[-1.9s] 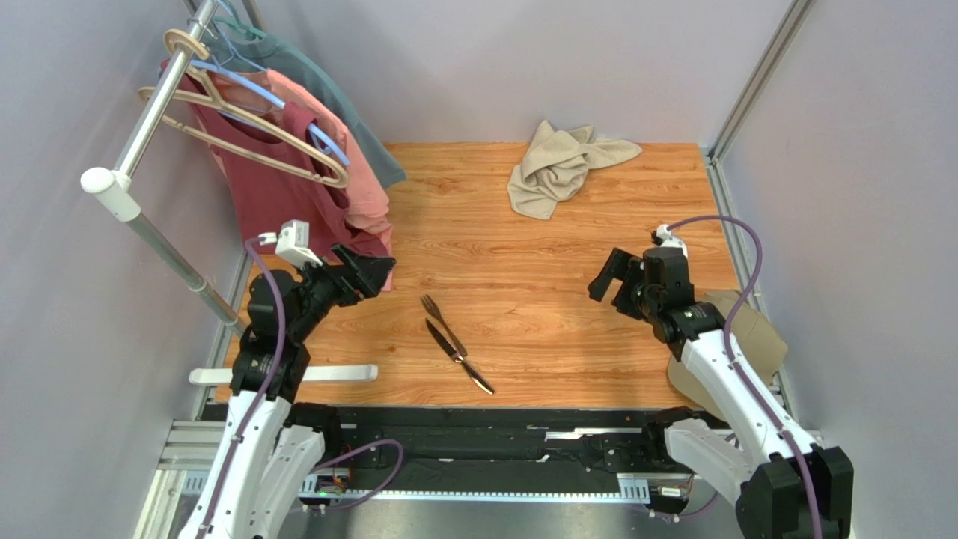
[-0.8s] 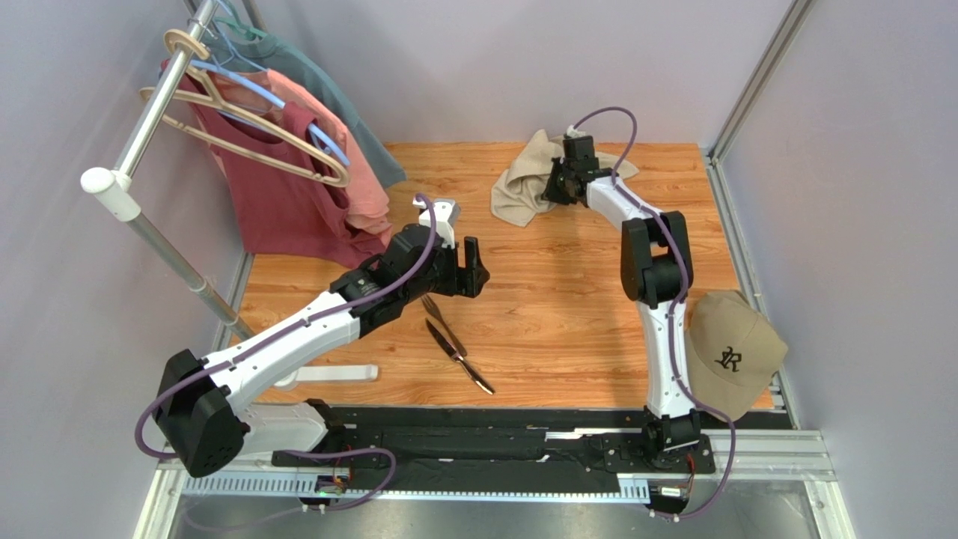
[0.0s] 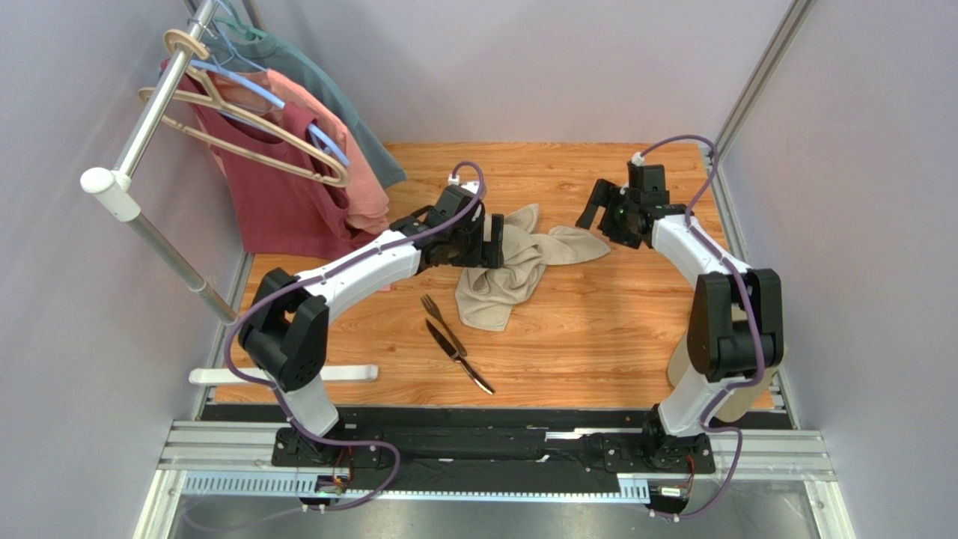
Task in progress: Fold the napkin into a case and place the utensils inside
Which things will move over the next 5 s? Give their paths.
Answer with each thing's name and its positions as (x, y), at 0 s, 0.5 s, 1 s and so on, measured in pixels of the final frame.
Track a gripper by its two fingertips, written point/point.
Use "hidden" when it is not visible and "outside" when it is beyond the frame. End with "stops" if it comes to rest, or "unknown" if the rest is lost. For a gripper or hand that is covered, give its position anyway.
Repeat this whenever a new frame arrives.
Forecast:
beige cloth napkin: (512, 265) (512, 265) (510, 262) (581, 229) (597, 239) (562, 273) (551, 277) (552, 272) (556, 262) (562, 245) (566, 234)
robot's left gripper: (467, 259)/(501, 261) (456, 281)/(487, 283) (463, 251)/(463, 251) (477, 189)/(477, 189) (484, 153)/(484, 153) (474, 175)/(487, 176) (484, 141)/(501, 143) (479, 258)/(491, 259) (502, 228)/(514, 226) (488, 201)/(507, 198) (467, 249)/(479, 247)
robot's right gripper: (577, 225)/(608, 238) (579, 249)/(604, 255) (608, 232)/(608, 232) (734, 161)/(734, 161) (780, 147)/(780, 147) (660, 143)/(670, 146) (641, 184)/(672, 196) (610, 244)/(637, 253) (618, 227)/(643, 239) (627, 198)/(654, 212) (660, 290)/(668, 295)

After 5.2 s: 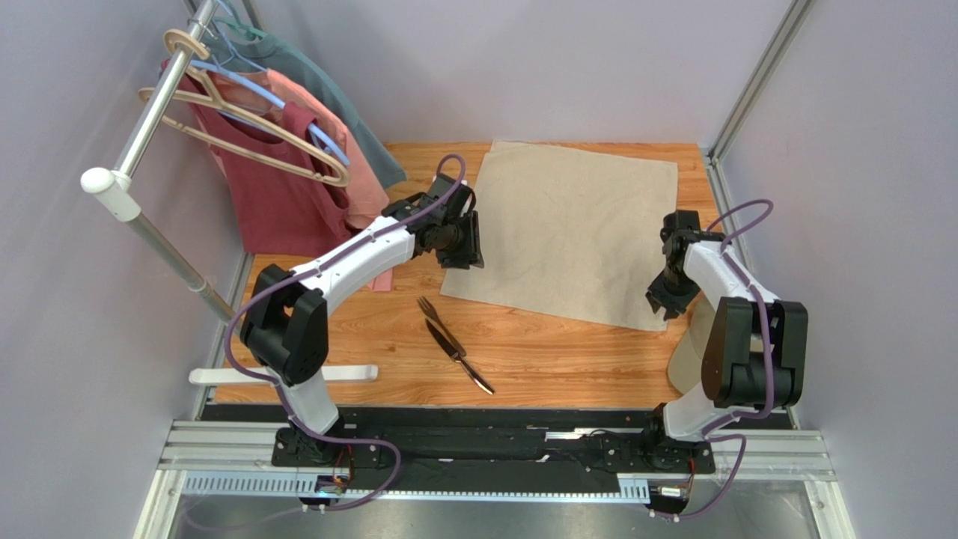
beige cloth napkin: (566, 234) (566, 234) (566, 233) (566, 232) (566, 231) (573, 236) (578, 247) (562, 266) (556, 239) (553, 220) (546, 230)
robot's left gripper: (468, 265)/(481, 263) (454, 266)/(473, 263) (424, 279)/(442, 276) (435, 290)/(448, 288) (443, 287)/(443, 287) (448, 250)/(448, 250) (401, 162)/(401, 162) (461, 122)/(461, 122) (474, 134)/(474, 134) (462, 153)/(462, 153) (442, 200)/(442, 200)
robot's right gripper: (658, 311)/(666, 317) (657, 321)/(666, 328) (659, 316)/(659, 316) (658, 312)/(658, 312) (659, 312)/(659, 312) (679, 284)/(679, 284) (769, 249)/(769, 249) (712, 175)/(712, 175) (669, 179)/(669, 179) (655, 205)/(655, 205) (634, 257)/(634, 257)

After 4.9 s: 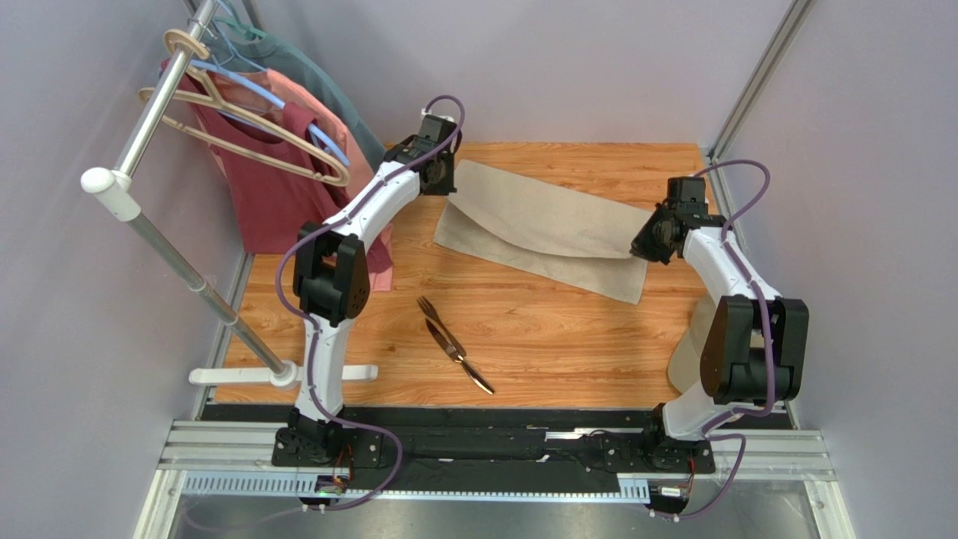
beige cloth napkin: (546, 229) (547, 234) (548, 241) (548, 249) (547, 255) (548, 267) (546, 251) (546, 229) (548, 226) stops
robot's left gripper: (442, 192)/(442, 192) (437, 219)/(437, 219) (434, 234)/(434, 234) (435, 244)/(435, 244) (432, 243)/(432, 243) (433, 244)/(433, 244) (435, 245)/(435, 245) (439, 244)/(439, 244) (439, 204)/(439, 204) (440, 221)/(440, 221) (441, 239)/(441, 239)
robot's right gripper: (634, 251)/(634, 251) (639, 273)/(639, 273) (640, 278)/(640, 278) (635, 307)/(635, 307) (634, 305)/(634, 305) (624, 335)/(624, 335) (628, 328)/(628, 328) (645, 251)/(645, 251) (660, 216)/(660, 216) (648, 265)/(648, 265) (646, 266)/(646, 266)

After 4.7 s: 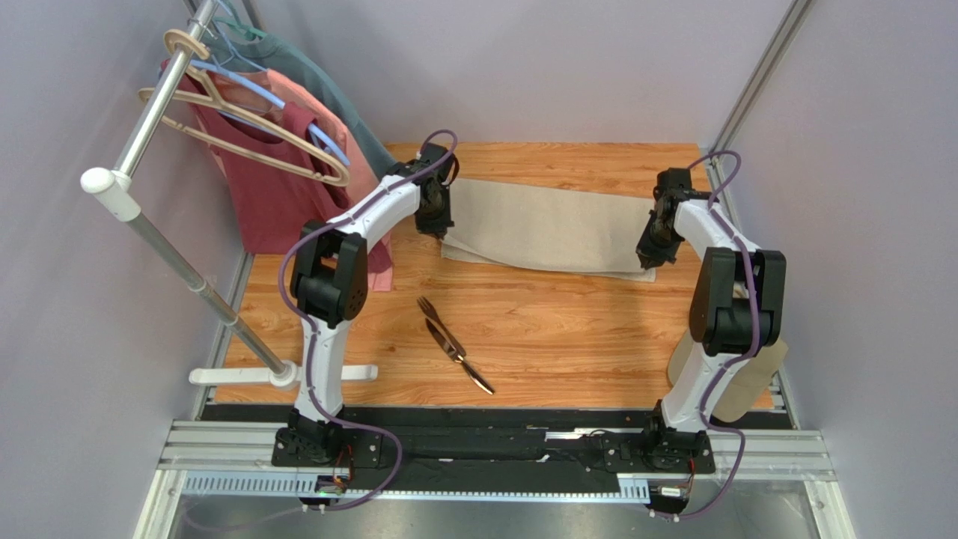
beige cloth napkin: (549, 229) (551, 217) (552, 208) (552, 209) (551, 221) (552, 227) (554, 230) (555, 236) stops
robot's left gripper: (441, 236)/(441, 236) (442, 228)/(442, 228) (455, 120)/(455, 120) (462, 139)/(462, 139) (450, 211)/(450, 211) (450, 233)/(450, 233) (447, 235)/(447, 235) (445, 240)/(445, 240) (448, 232)/(448, 232) (446, 233)/(446, 233) (447, 248)/(447, 248)
robot's right gripper: (646, 266)/(646, 266) (650, 231)/(650, 231) (667, 128)/(667, 128) (654, 140)/(654, 140) (658, 212)/(658, 212) (656, 243)/(656, 243) (662, 245)/(662, 245) (652, 274)/(652, 274) (660, 246)/(660, 246) (660, 260)/(660, 260) (654, 284)/(654, 284)

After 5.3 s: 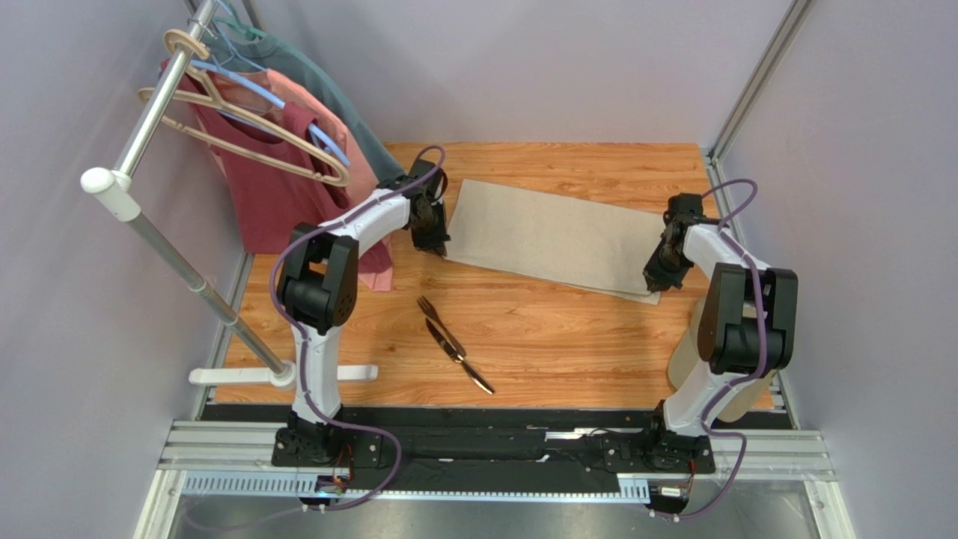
beige cloth napkin: (555, 241) (552, 241) (552, 241) (554, 241) (563, 244) (575, 254) (562, 274) (551, 272) (541, 272) (534, 273) (532, 274)
robot's left gripper: (444, 254)/(444, 254) (447, 240)/(455, 240) (497, 243)/(499, 243) (508, 239)/(511, 239) (536, 249)/(536, 249) (574, 275)/(574, 275) (558, 291)/(559, 290) (480, 279)/(480, 279) (488, 289)/(488, 289) stops
robot's right gripper: (652, 289)/(652, 289) (642, 267)/(664, 280) (646, 251)/(667, 260) (654, 258)/(657, 260) (660, 259)/(660, 259) (676, 250)/(676, 250) (610, 230)/(610, 230) (603, 234)/(603, 234) (528, 243)/(528, 243) (512, 246)/(512, 246) (501, 254)/(501, 254)

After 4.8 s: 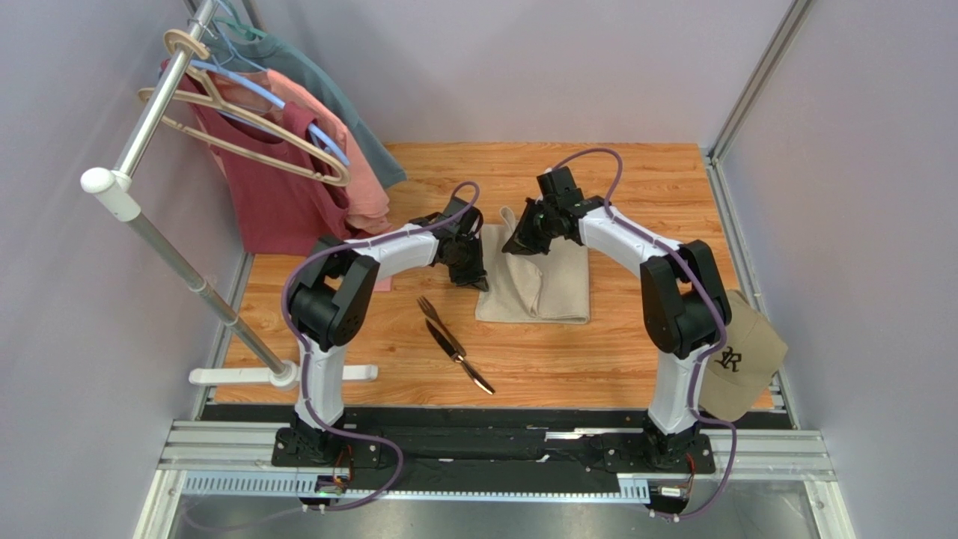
beige cloth napkin: (533, 274) (531, 274) (531, 274) (528, 276) (522, 278) (518, 279) stops
robot's left gripper: (487, 289)/(487, 289) (485, 289)/(485, 289) (484, 289)/(484, 289) (483, 290)/(483, 290) (471, 292)/(471, 292) (473, 293)/(473, 293) (447, 278)/(455, 275) (510, 266)/(511, 266) (521, 289)/(521, 289) (487, 298)/(488, 298) (494, 273)/(496, 273)
robot's right gripper: (505, 250)/(505, 250) (499, 254)/(499, 254) (498, 257)/(498, 257) (496, 265)/(496, 265) (495, 267)/(495, 267) (489, 264)/(490, 265) (504, 235)/(520, 248) (533, 287)/(533, 287) (549, 293)/(549, 293) stops

